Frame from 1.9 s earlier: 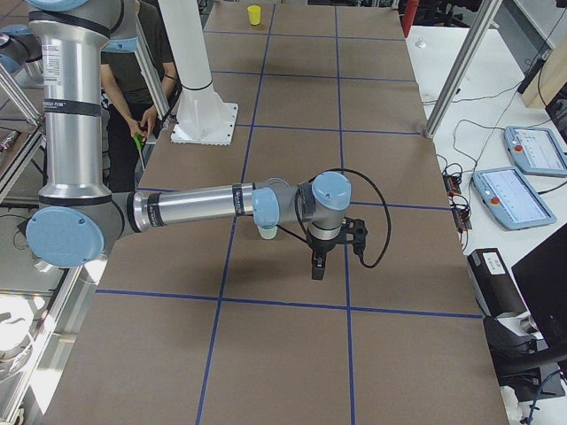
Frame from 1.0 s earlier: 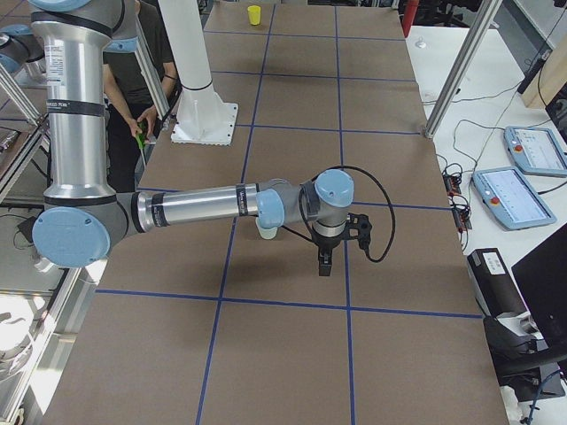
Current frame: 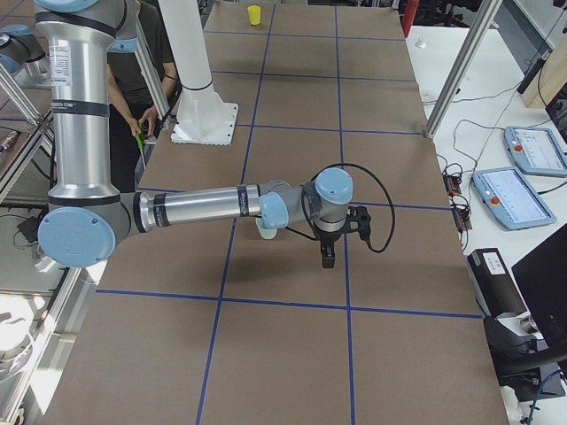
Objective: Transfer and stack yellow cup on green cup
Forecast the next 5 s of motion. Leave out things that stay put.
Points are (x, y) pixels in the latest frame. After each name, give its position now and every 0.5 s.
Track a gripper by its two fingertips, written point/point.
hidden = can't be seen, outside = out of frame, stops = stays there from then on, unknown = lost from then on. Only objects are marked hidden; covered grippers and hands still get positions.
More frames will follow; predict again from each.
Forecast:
robot's left gripper: outside outside/(304, 7) (296, 9)/(306, 18) (284, 19)/(297, 24) (265, 10)/(279, 12) (256, 14)/(270, 13) (251, 16)/(265, 14) stops
robot's right gripper: (323, 236)/(326, 263) (322, 235)/(325, 263) (324, 236)/(328, 262) (325, 229)/(330, 254) (325, 225)/(331, 250) stops

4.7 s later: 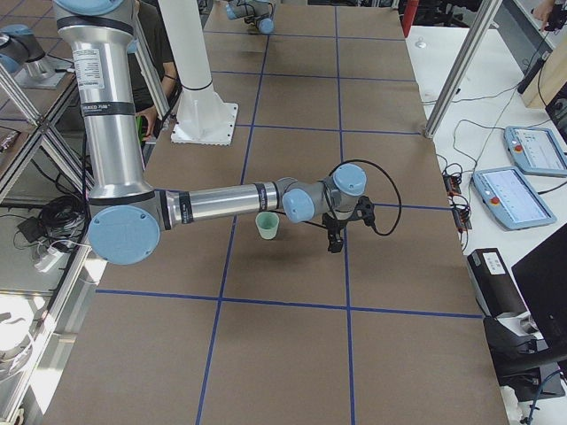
yellow cup: hidden hidden hidden hidden hidden hidden hidden (359, 53) (348, 80) (336, 93) (324, 99)
robot's left gripper: (248, 17)/(261, 15) (248, 16)/(260, 14) (249, 11)/(258, 10) outside/(261, 1) outside/(285, 3) (309, 6)/(318, 10) (344, 20)/(352, 25) (362, 53)/(367, 59) (352, 85)/(349, 92) (340, 104)/(331, 110) (326, 114)/(314, 118)
robot's right gripper: (325, 224)/(331, 248) (325, 224)/(331, 248) (324, 223)/(330, 247) (325, 222)/(330, 246) (326, 220)/(331, 244) (327, 219)/(333, 243) (329, 217)/(335, 241) (343, 201)/(349, 225) (360, 162)/(363, 184) (352, 136)/(356, 158) (339, 119)/(342, 140)

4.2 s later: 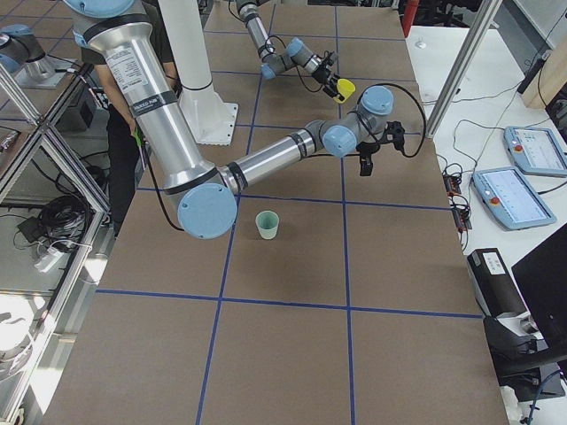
yellow cup: (344, 90) (331, 96) (319, 101) (309, 105) (307, 106) (305, 107) stops
robot's left gripper: (346, 94)/(341, 101) (334, 109)/(323, 115) (321, 114)/(309, 118) (315, 112)/(302, 115) (312, 114)/(300, 117) (311, 115)/(299, 118) (311, 116)/(298, 118) (310, 116)/(297, 119) stops
robot's right gripper: (359, 148)/(362, 170) (346, 130)/(350, 151) (334, 112)/(338, 133) (324, 106)/(329, 126) (317, 105)/(322, 125) (311, 106)/(315, 124) (308, 108)/(311, 123) (307, 109)/(309, 121) (306, 110)/(308, 120) (306, 113)/(307, 117) (306, 114)/(306, 115)

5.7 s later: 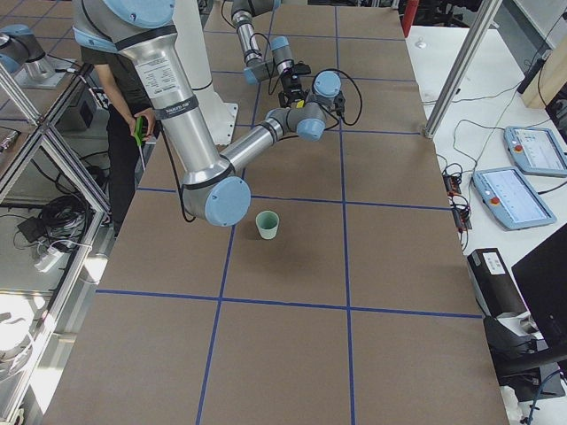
yellow cup: (301, 111) (305, 140) (309, 169) (308, 192) (293, 202) (278, 211) (272, 215) (271, 216) (272, 215) (269, 218) (266, 220)
robot's left gripper: (310, 113)/(292, 115) (316, 110)/(300, 115) (332, 103)/(319, 111) (351, 96)/(343, 105) (361, 89)/(356, 99) (362, 87)/(357, 98) (362, 87)/(357, 98) (362, 87)/(357, 98) (362, 87)/(357, 98) (362, 87)/(357, 98) (364, 84)/(360, 94)
robot's right gripper: (306, 121)/(307, 121) (320, 142)/(320, 142) (318, 178)/(318, 179) (297, 199)/(296, 200) (279, 207)/(279, 208) (268, 217)/(268, 218) (266, 219)/(266, 220) (265, 220)/(265, 221) (267, 218)/(267, 219) (267, 217)/(267, 220) (276, 206)/(273, 225)

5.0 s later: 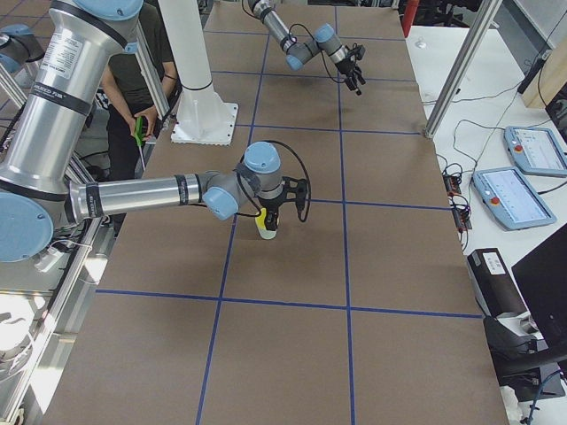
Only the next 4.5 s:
robot's left gripper: (364, 84)/(360, 94) (364, 58)/(363, 69) (353, 25)/(350, 34) (342, 3)/(337, 11) outside/(327, 4) outside/(327, 0) outside outside/(323, 0) outside outside
robot's right gripper: (278, 206)/(275, 225) (314, 203)/(311, 229) (344, 199)/(345, 224) (353, 204)/(354, 230) (353, 216)/(353, 242) (343, 229)/(343, 256) (333, 234)/(333, 261) stops

